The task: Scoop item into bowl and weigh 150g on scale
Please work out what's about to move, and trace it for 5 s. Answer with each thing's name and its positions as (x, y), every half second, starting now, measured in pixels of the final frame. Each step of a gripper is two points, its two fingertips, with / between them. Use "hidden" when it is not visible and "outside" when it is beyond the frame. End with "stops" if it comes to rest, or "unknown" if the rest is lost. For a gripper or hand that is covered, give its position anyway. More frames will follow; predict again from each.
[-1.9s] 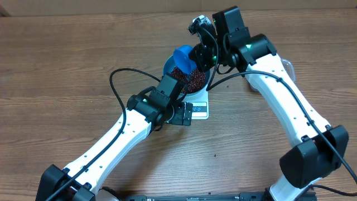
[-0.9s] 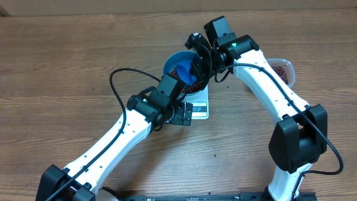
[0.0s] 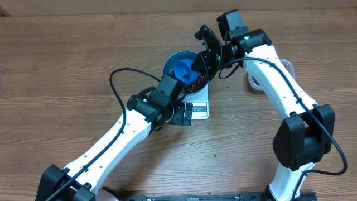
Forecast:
blue plastic scoop: (187, 70) (186, 66) (199, 52) (210, 49) (212, 49) (213, 49) (213, 49) (213, 51) (205, 56) (200, 59) (200, 58)
robot's right gripper: (194, 68)/(194, 68) (194, 64)/(194, 64) (209, 49)/(209, 49) (219, 46)/(219, 46) (221, 47)/(221, 47) (221, 47)/(221, 47) (221, 47)/(221, 47) (221, 50)/(221, 50) (212, 54)/(212, 54) (212, 57)/(212, 57) (212, 57)/(212, 57)

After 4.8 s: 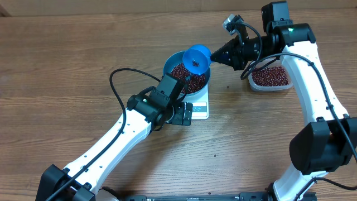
blue plastic scoop: (200, 59) (200, 58) (192, 57) (192, 62) (195, 63) (192, 69) (189, 71) (186, 68) (190, 73) (186, 82) (191, 70)
robot's right gripper: (212, 57)/(212, 57) (212, 56)/(212, 56) (195, 55)/(195, 55) (198, 60)/(198, 60) (199, 63)/(199, 63) (196, 69)/(196, 69) (189, 73)/(189, 73) (191, 66)/(191, 66) (193, 72)/(193, 72) (190, 78)/(190, 78) (200, 65)/(200, 65)

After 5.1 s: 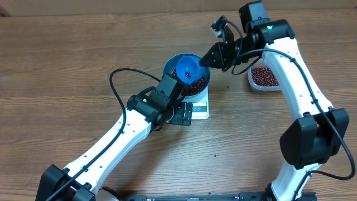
robot's right gripper: (202, 63)/(202, 63) (207, 58)/(208, 58) (213, 56)/(224, 54) (211, 55)/(224, 53) (226, 58)/(242, 60) (215, 65)/(227, 68) (212, 66)/(223, 70) (211, 71)/(221, 75) (204, 70)/(213, 75) (203, 67)/(210, 72) (201, 64)/(206, 67)

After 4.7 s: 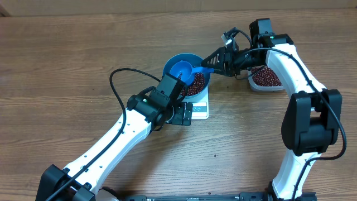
blue plastic scoop: (188, 72) (188, 72) (187, 72) (186, 73) (187, 73) (193, 72) (199, 70) (200, 65) (201, 61) stops
robot's right gripper: (203, 65)/(208, 69) (199, 64)/(205, 67) (196, 63)/(201, 65) (197, 63)/(199, 63) (201, 64)/(201, 64) (206, 60)/(206, 60) (212, 58)/(212, 58) (209, 54)/(209, 54) stops

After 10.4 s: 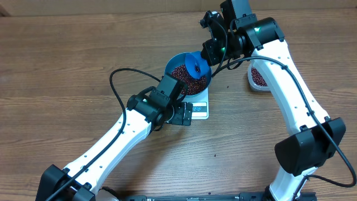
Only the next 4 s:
blue plastic scoop: (199, 64) (201, 58) (203, 54) (214, 56) (257, 60) (284, 64) (284, 68) (285, 72) (285, 73)
robot's right gripper: (204, 55)/(204, 55) (205, 53)/(205, 53) (213, 47)/(213, 47) (212, 49)/(212, 49) (259, 52)/(259, 52) (301, 59)/(301, 59) (287, 63)/(288, 64) (280, 59)/(295, 67) (284, 56)/(307, 68)

